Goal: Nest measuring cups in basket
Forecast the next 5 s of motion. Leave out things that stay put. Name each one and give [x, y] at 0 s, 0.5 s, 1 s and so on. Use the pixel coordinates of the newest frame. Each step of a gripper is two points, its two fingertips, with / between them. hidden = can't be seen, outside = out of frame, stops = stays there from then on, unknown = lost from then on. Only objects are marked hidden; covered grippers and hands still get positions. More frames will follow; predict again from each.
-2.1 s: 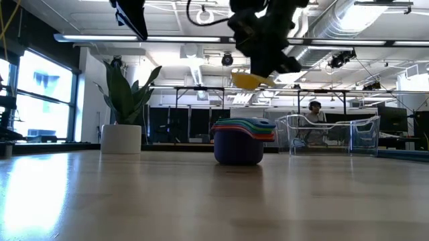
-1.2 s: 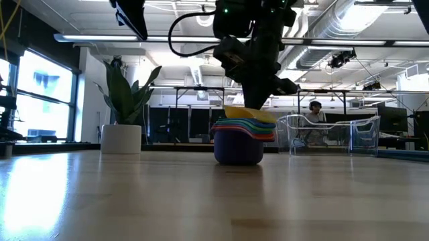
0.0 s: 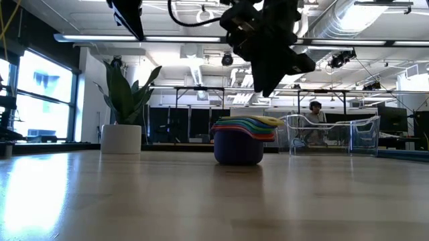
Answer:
robot's left gripper: [142, 41]/[142, 39] [126, 35]/[125, 33] [116, 20]/[114, 16] [110, 36]/[107, 34] [109, 68]/[107, 67] stops
robot's right gripper: [259, 93]/[265, 97] [266, 88]/[274, 92] [256, 82]/[264, 87] [245, 75]/[254, 81] [227, 66]/[235, 73] [227, 45]/[235, 50] [251, 62]/[260, 66] [253, 70]/[265, 75] [238, 94]/[276, 103] [231, 130]/[271, 132] [238, 146]/[269, 146]

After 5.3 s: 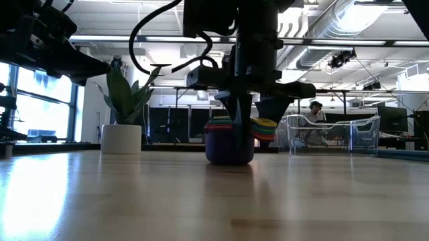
yellow measuring cup: [239, 123] [237, 123] [233, 120] [240, 102] [260, 76] [275, 65] [304, 83] [310, 102] [311, 120] [311, 131] [311, 131]
blue measuring cup: [237, 127] [235, 127] [231, 123] [239, 105] [259, 79] [275, 68] [303, 85] [310, 104] [310, 122] [310, 133] [310, 134]
green measuring cup: [235, 131] [234, 131] [230, 127] [238, 109] [259, 83] [274, 70] [302, 87] [309, 106] [310, 124] [310, 135] [310, 136]
red measuring cup: [233, 137] [232, 137] [229, 134] [237, 115] [257, 88] [273, 75] [302, 91] [308, 110] [309, 128] [309, 140] [309, 140]
purple measuring cup: [231, 146] [230, 146] [227, 143] [235, 124] [255, 95] [271, 80] [300, 95] [306, 114] [306, 132] [306, 144] [306, 145]
robot's right gripper: [243, 148]/[260, 148] [243, 147]/[258, 148] [237, 141]/[252, 142] [237, 129]/[253, 130] [262, 93]/[275, 93] [280, 73]/[289, 72] [312, 93]/[320, 93] [322, 112]/[326, 112] [322, 131]/[324, 132] [324, 141]/[327, 141] [312, 119]/[321, 123]

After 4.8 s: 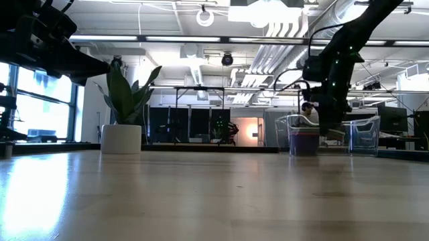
robot's right gripper: [322, 136]/[328, 136] [281, 77]/[289, 85] [281, 59]/[285, 70] [305, 66]/[308, 76] [322, 76]/[324, 84] [323, 73]/[324, 79] [322, 75]/[323, 84] stops

